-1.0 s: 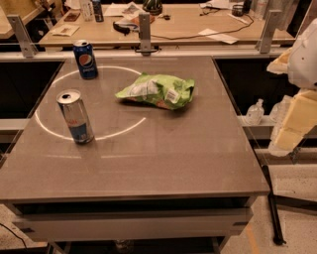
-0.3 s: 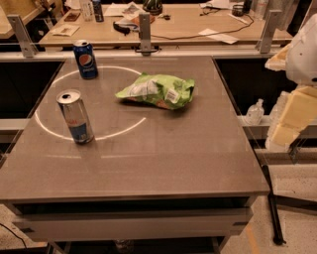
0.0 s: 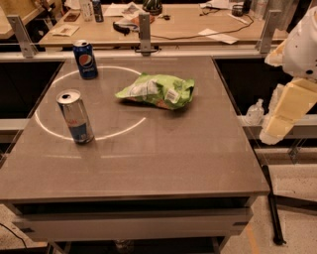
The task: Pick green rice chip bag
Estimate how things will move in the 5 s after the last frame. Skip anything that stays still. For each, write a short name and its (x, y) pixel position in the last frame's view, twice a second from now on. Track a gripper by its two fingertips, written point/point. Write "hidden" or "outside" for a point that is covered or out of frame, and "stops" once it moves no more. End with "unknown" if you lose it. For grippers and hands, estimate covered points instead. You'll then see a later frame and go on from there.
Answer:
robot gripper: (268, 140)/(270, 109) (254, 125)/(259, 98) (243, 110)/(250, 87) (220, 108)/(227, 88) (220, 109)/(227, 89) (204, 106)/(210, 86) (188, 104)/(193, 84) (173, 101)/(178, 81) (160, 98)/(166, 79) (156, 99)/(162, 80) (154, 103)/(160, 84)

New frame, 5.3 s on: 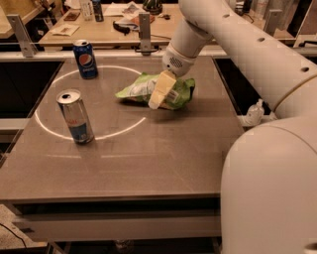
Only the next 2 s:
green rice chip bag: (158, 91) (158, 91) (157, 91) (156, 87) (156, 76)
robot gripper: (153, 106)/(159, 86) (155, 107)/(161, 88) (156, 109)/(162, 90) (158, 102)/(161, 90) (159, 92)/(162, 81)

